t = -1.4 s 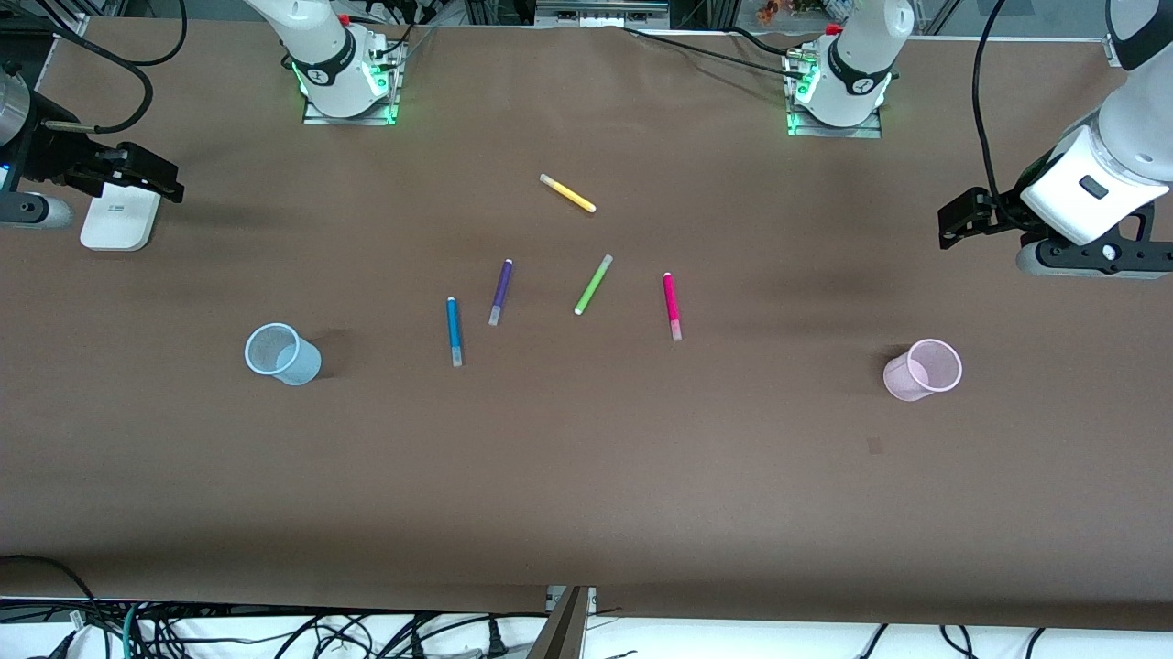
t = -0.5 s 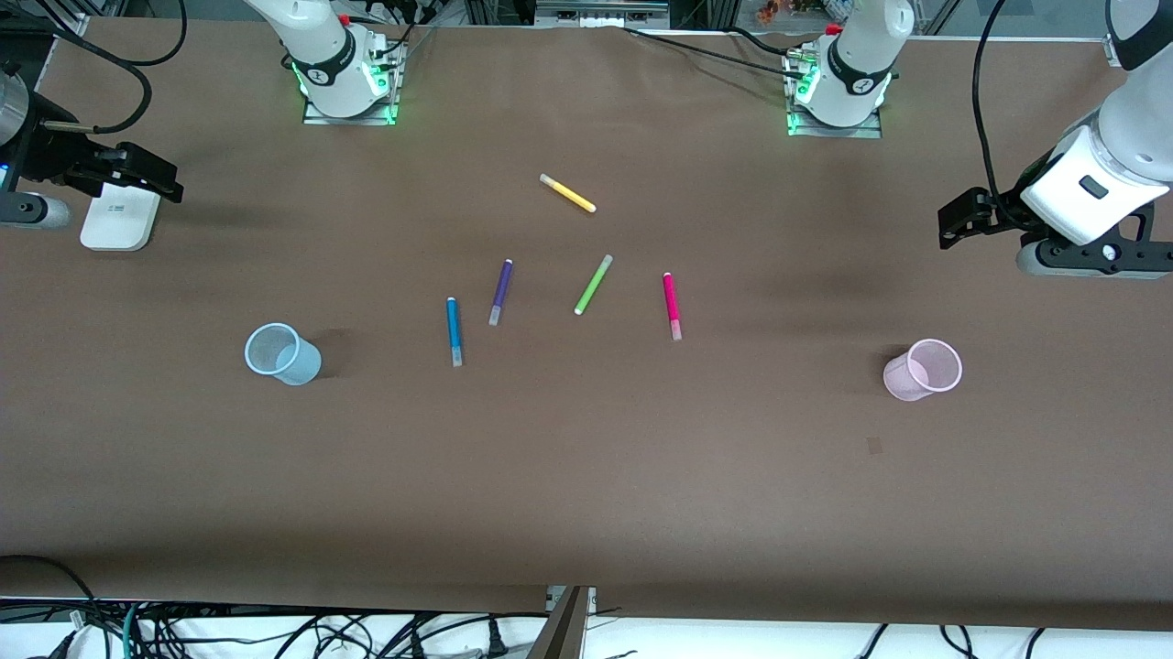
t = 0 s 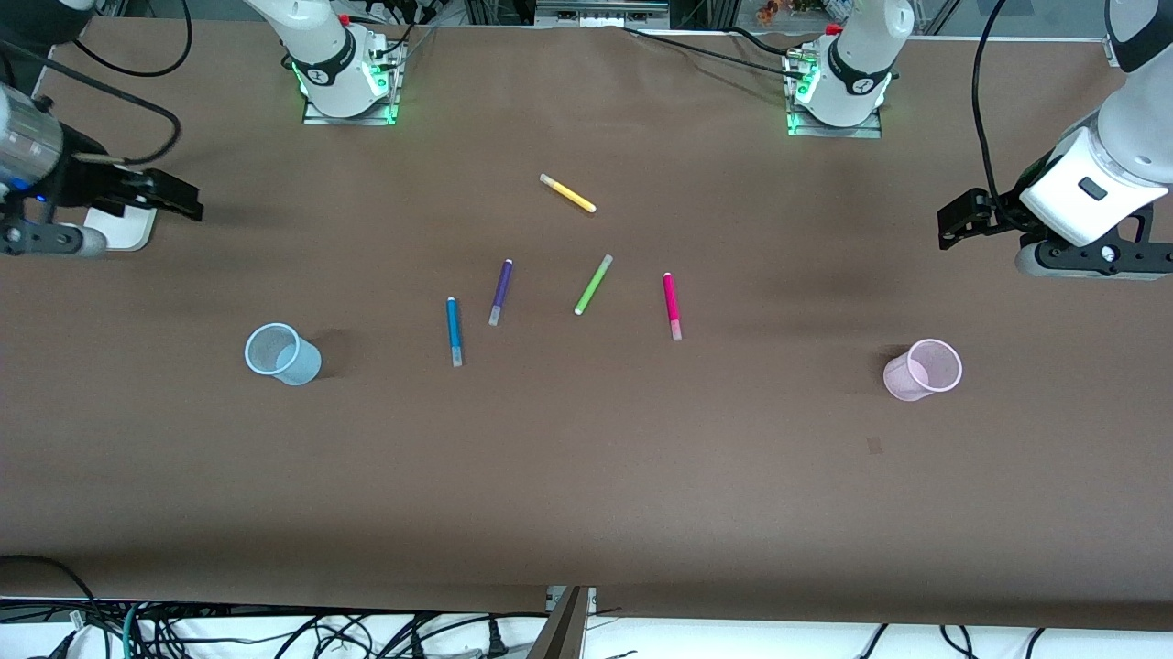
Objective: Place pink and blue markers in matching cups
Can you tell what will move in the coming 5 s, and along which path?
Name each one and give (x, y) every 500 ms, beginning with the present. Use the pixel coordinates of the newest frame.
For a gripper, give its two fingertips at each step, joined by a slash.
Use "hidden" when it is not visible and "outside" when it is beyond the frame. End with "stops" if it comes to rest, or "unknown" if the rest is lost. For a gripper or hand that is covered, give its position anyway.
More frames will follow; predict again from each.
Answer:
pink marker: (671, 306) (671, 306) (671, 306) hidden hidden hidden hidden hidden hidden (753, 300) (803, 308)
robot's left gripper: (943, 242)/(1017, 245) (835, 244)/(904, 246) (724, 285)/(784, 281) (661, 302)/(714, 299) (653, 309)/(701, 309) (656, 305)/(703, 306) (646, 310)/(692, 311) (659, 314)/(682, 316) (677, 323)/(686, 323) (723, 320)/(733, 318) (797, 324)/(806, 319)
robot's right gripper: (127, 211)/(198, 215) (229, 275)/(291, 272) (328, 319)/(384, 310) (376, 341)/(428, 331) (404, 354)/(453, 343) (421, 357)/(468, 347) (425, 362)/(471, 353) (429, 363)/(470, 354) (447, 360)/(456, 358) (447, 365)/(456, 363) (412, 361)/(420, 356)

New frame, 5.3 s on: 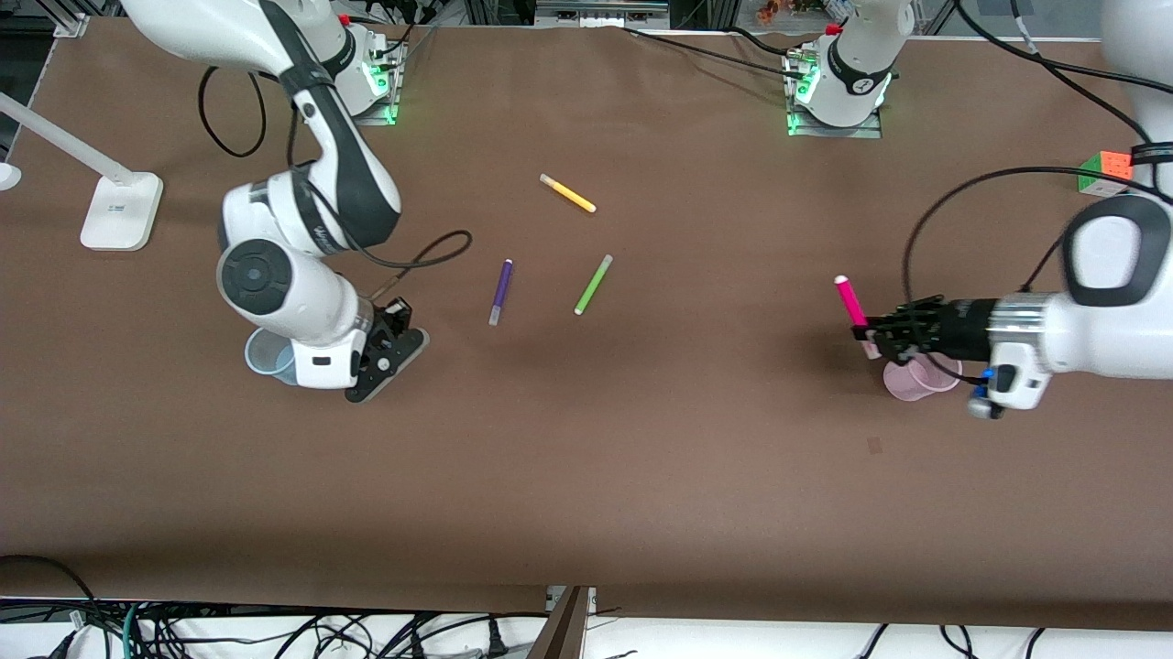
pink marker: (856, 317) (905, 316) (943, 316) (934, 321) (931, 324) (919, 358) (920, 372) stops
robot's left gripper: (853, 331)/(859, 325) (927, 332)/(928, 325) (936, 331)/(935, 325) (934, 337)/(931, 331) (929, 338)/(926, 331) (932, 342)/(925, 328) (961, 349)/(957, 335) (977, 291)/(990, 279) (891, 242)/(926, 234) (875, 244)/(942, 231) (875, 244)/(949, 231)
robot's right gripper: (389, 352)/(397, 345) (350, 353)/(355, 344) (309, 351)/(312, 341) (303, 351)/(303, 340) (283, 342)/(283, 332) (282, 351)/(281, 329) (257, 371)/(266, 315) (269, 367)/(302, 327) (257, 318)/(314, 306) (202, 256)/(265, 258) (139, 211)/(210, 218)

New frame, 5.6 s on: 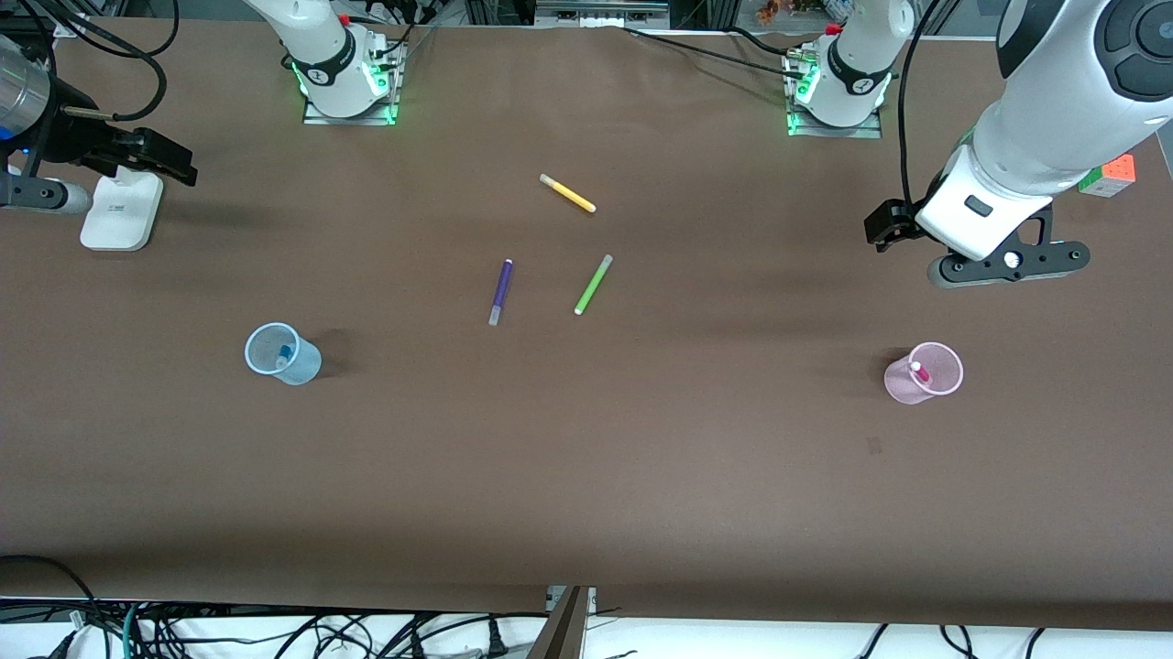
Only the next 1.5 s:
robot's left gripper: (880, 243)/(955, 235) (914, 232)/(990, 232) (924, 217)/(998, 219) (929, 227)/(1003, 228)

